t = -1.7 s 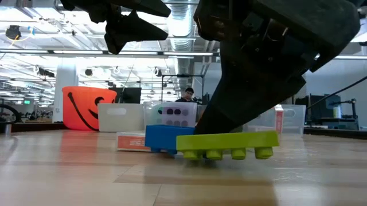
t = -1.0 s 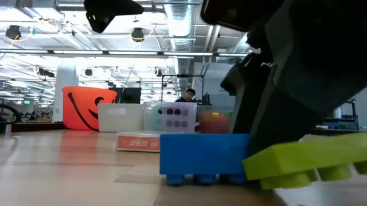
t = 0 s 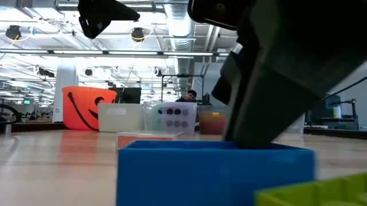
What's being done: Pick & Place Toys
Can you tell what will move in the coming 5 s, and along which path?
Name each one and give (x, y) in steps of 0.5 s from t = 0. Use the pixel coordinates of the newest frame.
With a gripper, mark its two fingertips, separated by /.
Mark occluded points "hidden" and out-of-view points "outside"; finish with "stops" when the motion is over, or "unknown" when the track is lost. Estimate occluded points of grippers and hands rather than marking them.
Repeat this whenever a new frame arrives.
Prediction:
blue toy brick: (216, 182) (184, 163) (158, 149) (155, 116) (177, 88) (171, 72) (148, 59) (140, 58) hidden hidden hidden
robot's left gripper: (139, 15)/outside (139, 15)/outside (139, 16)/outside (139, 17)/outside (138, 16)/outside outside outside outside outside outside outside
robot's right gripper: (235, 143)/(224, 151) (204, 150)/(203, 151) (188, 145)/(188, 145) (173, 105)/(173, 105) (199, 75)/(199, 75) (203, 73)/(203, 73) (163, 65)/(163, 65) (149, 56)/(149, 56) (146, 58)/(148, 59) (141, 46)/(145, 49) (227, 4)/(223, 12)

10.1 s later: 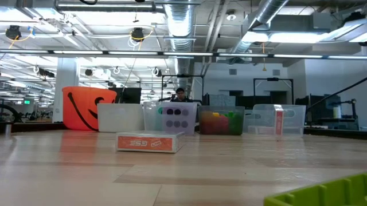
robot's left gripper: outside outside outside outside outside outside outside (181, 8)/outside (181, 9)/outside (180, 13)/outside (178, 21)/(181, 6)

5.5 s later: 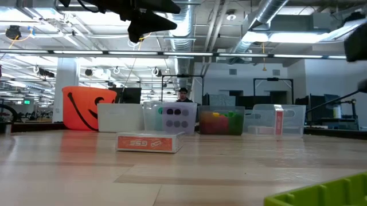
small blue toy brick: hidden (285, 32) (232, 4) (220, 20) (208, 36) (211, 78) (218, 113) hidden hidden hidden hidden
robot's left gripper: (177, 26)/(180, 11) outside outside (166, 7)/outside (170, 15)/outside (166, 9)/outside (162, 21)/(168, 1) (155, 24)/(148, 3) outside outside outside
robot's right gripper: outside (263, 25)/(264, 29) outside (192, 5)/(194, 3) (192, 13)/(196, 11) (206, 75)/(211, 75) (197, 80)/(211, 81) (207, 25)/(205, 39) outside/(268, 58) outside/(269, 127) outside/(258, 83)

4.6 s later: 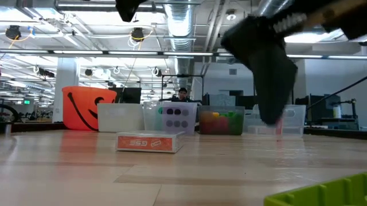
lime green flat toy brick: (338, 201) (338, 201) (338, 201) (338, 201) (295, 185) (245, 52) (214, 43) (195, 35) (182, 26) (175, 21) (169, 32)
robot's left gripper: outside outside outside outside outside (166, 14)/outside (166, 26)/(172, 7) (169, 32)/(174, 10) (168, 40)/(175, 19) (169, 37)/(176, 19) (173, 28)/(173, 25)
robot's right gripper: outside/(268, 122) outside/(258, 79) outside/(269, 172) outside/(244, 198) outside/(259, 193) (239, 55)/(228, 57) (203, 27)/(202, 25) (189, 40)/(190, 36) (173, 23)/(174, 19) (168, 19)/(169, 16) (165, 19)/(167, 16)

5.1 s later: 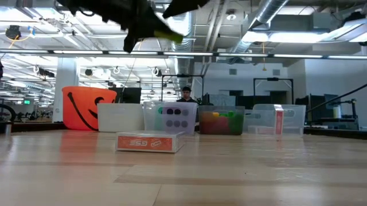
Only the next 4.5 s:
lime green flat toy brick: (167, 35) (148, 59) (129, 83) hidden hidden hidden hidden hidden hidden hidden
orange and white card box: (150, 141) (150, 141) (150, 141) (150, 141) (150, 141) (150, 141) (153, 141) (156, 139) (162, 138) (166, 138)
robot's left gripper: (171, 33)/(172, 31) (139, 67)/(140, 67) (127, 72)/(129, 72) (123, 73)/(131, 75) (148, 69)/(144, 59) (134, 53)/(132, 38) (160, 91)/(160, 91) (146, 137)/(146, 137) (155, 135)/(155, 135) (165, 67)/(165, 67)
robot's right gripper: (164, 18)/(167, 15) (159, 10)/(165, 9) (161, 17)/(168, 18) (163, 20)/(169, 20) (186, 24)/(189, 26) (192, 53)/(183, 52) (185, 63)/(177, 59) (181, 67)/(174, 62) stops

